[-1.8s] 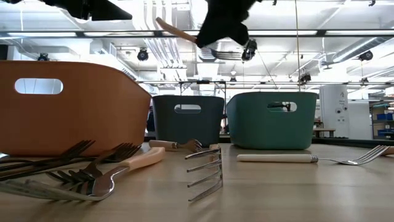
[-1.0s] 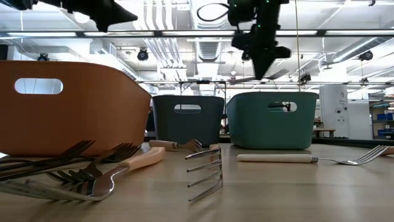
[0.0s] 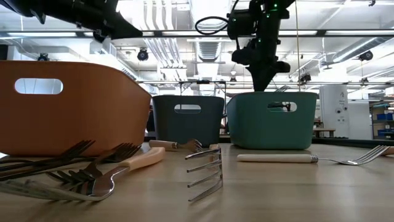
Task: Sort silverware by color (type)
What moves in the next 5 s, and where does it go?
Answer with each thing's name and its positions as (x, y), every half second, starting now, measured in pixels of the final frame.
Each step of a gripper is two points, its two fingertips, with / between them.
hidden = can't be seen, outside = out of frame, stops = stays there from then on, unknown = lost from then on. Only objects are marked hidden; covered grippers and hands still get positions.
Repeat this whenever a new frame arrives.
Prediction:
robot's left gripper: (141, 35)/(141, 35) (147, 40)/(147, 40) (150, 43)/(150, 43) (148, 41)/(148, 41) (148, 32)/(148, 32) (147, 34)/(147, 34) (147, 35)/(147, 35) (147, 36)/(147, 36) (147, 37)/(147, 37) (148, 37)/(148, 37) (153, 23)/(153, 23)
robot's right gripper: (258, 94)/(259, 94) (258, 94)/(258, 94) (254, 94)/(254, 94) (254, 94)/(254, 94) (270, 98)/(270, 98) (271, 117)/(272, 117) (267, 125)/(269, 125) (262, 128)/(267, 127) (257, 123)/(262, 123) (255, 110)/(258, 110) (231, 79)/(233, 80)

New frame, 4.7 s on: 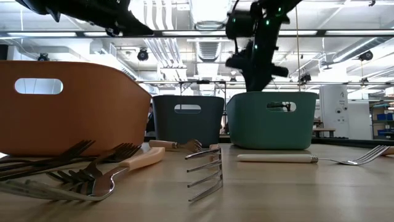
robot's left gripper: (152, 32)/(152, 32) (153, 14)/(153, 14) (153, 6)/(153, 6) outside (152, 0)/(152, 0) (152, 3)/(152, 3) stops
robot's right gripper: (249, 98)/(253, 98) (219, 68)/(222, 70) (200, 65)/(202, 67) (194, 88)/(196, 89) (191, 115)/(193, 115) (179, 119)/(182, 119) (179, 126)/(184, 124) (180, 130)/(185, 127) (183, 139)/(186, 137) (181, 146)/(187, 141) (184, 152)/(186, 151)

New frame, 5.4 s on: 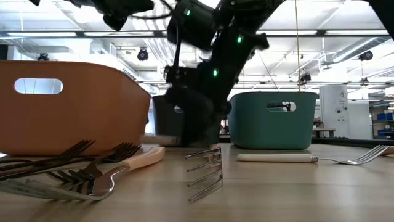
cream-handled fork: (175, 141) (183, 92) (186, 55) (184, 60) (184, 77) (182, 85) hidden hidden hidden hidden hidden
robot's left gripper: (152, 5)/(152, 5) outside outside outside (135, 8)/(135, 8) (135, 12)/(135, 12) stops
robot's right gripper: (186, 143)/(186, 143) (198, 91)/(198, 91) (189, 58)/(189, 58) (185, 59)/(185, 59) (182, 78)/(182, 78) (182, 90)/(182, 90) (194, 111)/(194, 111) (191, 116)/(191, 116) (191, 108)/(191, 108) (193, 114)/(193, 114) (187, 114)/(187, 114)

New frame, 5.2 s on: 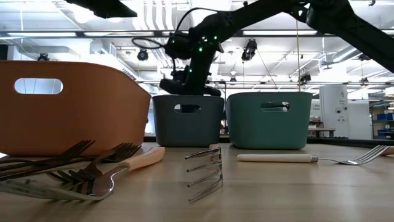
robot's left gripper: (136, 14)/(136, 14) (136, 15)/(136, 15) (136, 15)/(136, 15) (136, 15)/(136, 15) (136, 15)/(136, 15) (134, 24)/(134, 24) (135, 25)/(135, 25) (139, 4)/(139, 4) outside outside (199, 76)/(199, 76)
robot's right gripper: (186, 117)/(186, 117) (189, 123)/(189, 123) (189, 123)/(189, 123) (189, 123)/(189, 123) (187, 123)/(189, 123) (183, 97)/(186, 97) (184, 68)/(186, 68) (211, 32)/(213, 33) (240, 4)/(241, 6) outside outside

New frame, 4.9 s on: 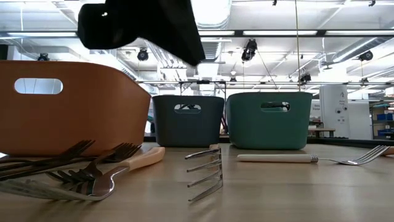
peach-handled fork: (209, 169) (209, 169) (209, 169) (210, 169) (207, 169) (204, 170) (204, 170) (188, 162) (172, 154) hidden hidden
white-handled fork: (311, 158) (311, 158) (311, 158) (311, 158) (311, 158) (311, 158) (311, 158) (317, 158) (323, 159) stops
peach-handled fork: (98, 178) (98, 178) (98, 178) (98, 178) (98, 178) (98, 178) (98, 178) (92, 174) (85, 171) stops
dark metal fork: (89, 168) (89, 168) (89, 168) (89, 168) (89, 168) (89, 168) (89, 168) (74, 167) (58, 166) stops
robot's left gripper: (197, 63)/(197, 63) (214, 105)/(214, 105) (214, 127)/(221, 129) (213, 141)/(231, 148) (210, 142)/(227, 149) (197, 135)/(222, 144) (200, 148)/(219, 156) (208, 159)/(211, 161) (206, 108)/(208, 109) outside outside

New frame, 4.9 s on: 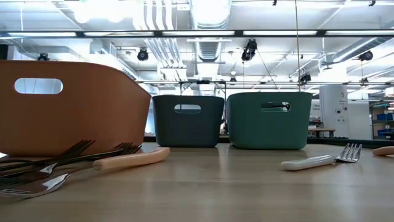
robot's right gripper: outside outside outside outside outside outside outside outside outside (197, 15)/(198, 16) (229, 67)/(230, 68)

